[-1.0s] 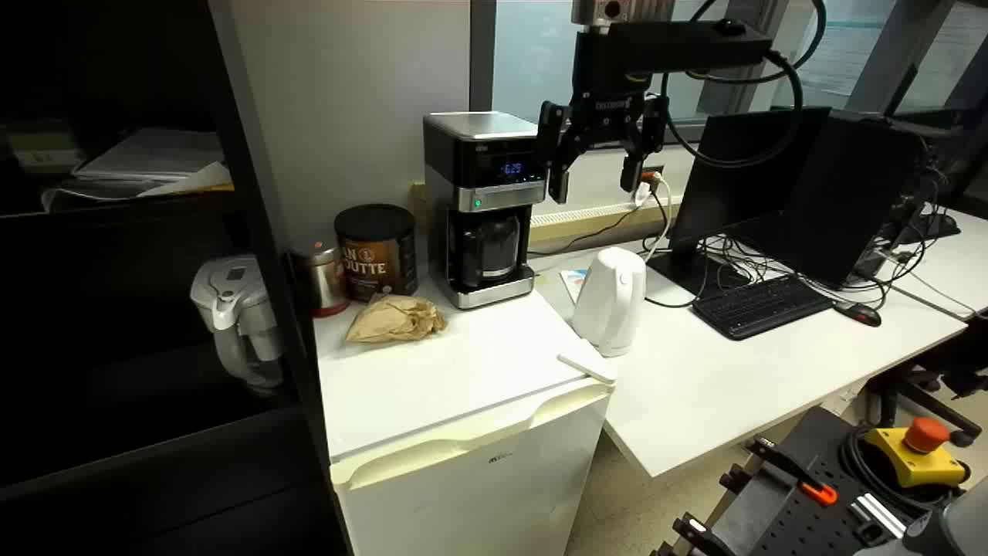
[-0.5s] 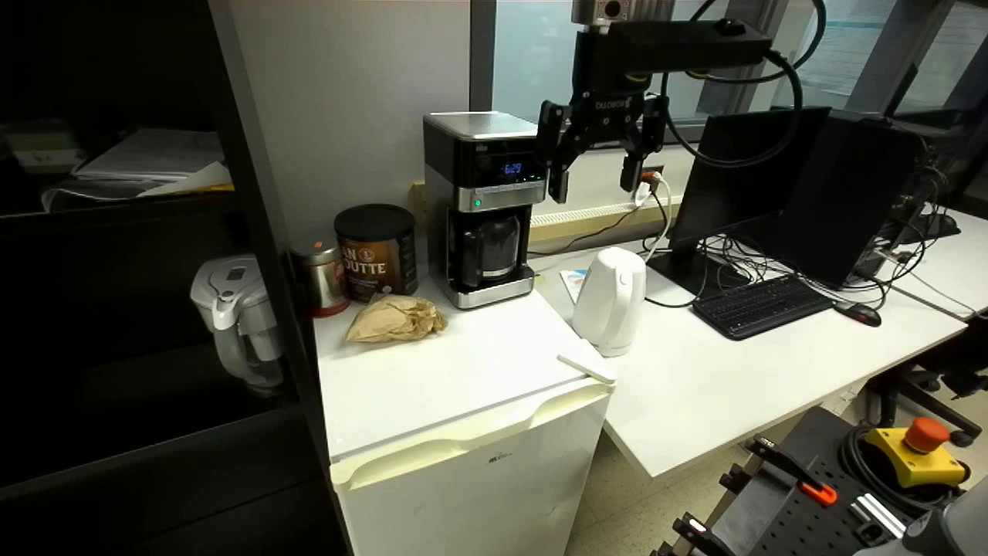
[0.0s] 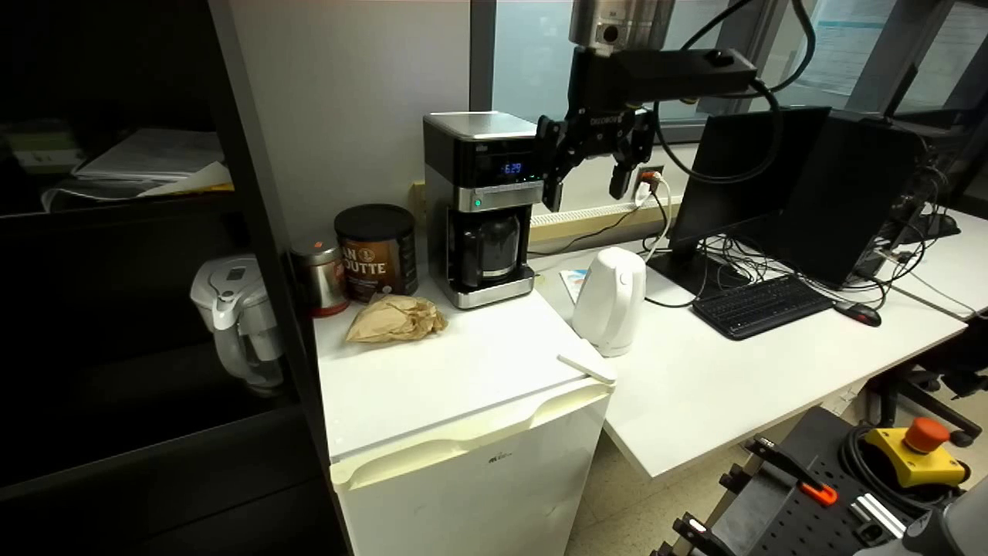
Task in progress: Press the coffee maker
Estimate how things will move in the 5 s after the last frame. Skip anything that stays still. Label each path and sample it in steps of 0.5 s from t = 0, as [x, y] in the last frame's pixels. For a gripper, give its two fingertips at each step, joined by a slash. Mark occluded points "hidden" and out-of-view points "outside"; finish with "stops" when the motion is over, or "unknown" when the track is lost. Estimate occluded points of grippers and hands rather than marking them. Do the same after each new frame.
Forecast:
gripper: [613, 196]/[555, 208] [593, 207]/[552, 228] [603, 208]/[580, 238] [616, 200]/[606, 242] [617, 166]/[610, 193] [593, 179]/[593, 179] [571, 203]/[571, 205] [563, 221]/[562, 223] [562, 215]/[561, 216] [557, 198]/[556, 200] [557, 192]/[556, 193]

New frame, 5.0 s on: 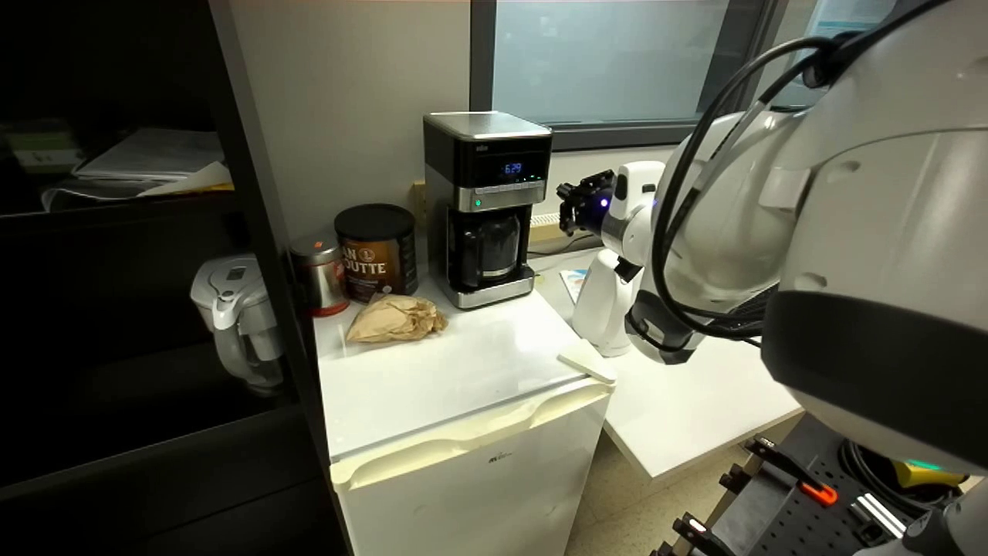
gripper: [557, 192]/[556, 193] [551, 189]/[550, 190] [543, 189]/[542, 190] [536, 188]/[535, 189] [532, 187]/[531, 188] [532, 187]/[531, 189] [531, 186]/[530, 187] [530, 180]/[529, 181] [538, 180]/[537, 181] [549, 195]/[548, 196] [561, 229]/[560, 230]

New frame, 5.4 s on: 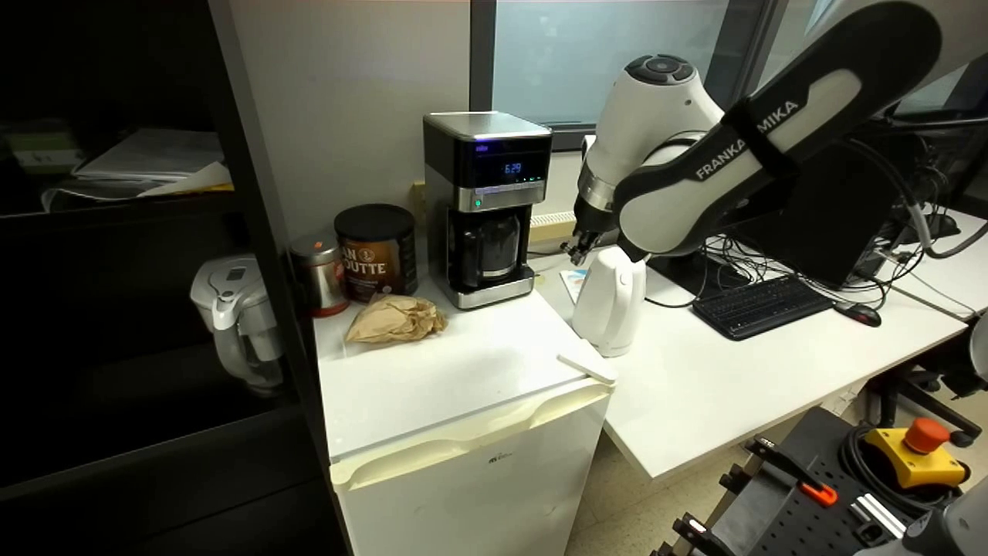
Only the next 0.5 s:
gripper: [577, 261]/[575, 262] [597, 280]/[597, 281]

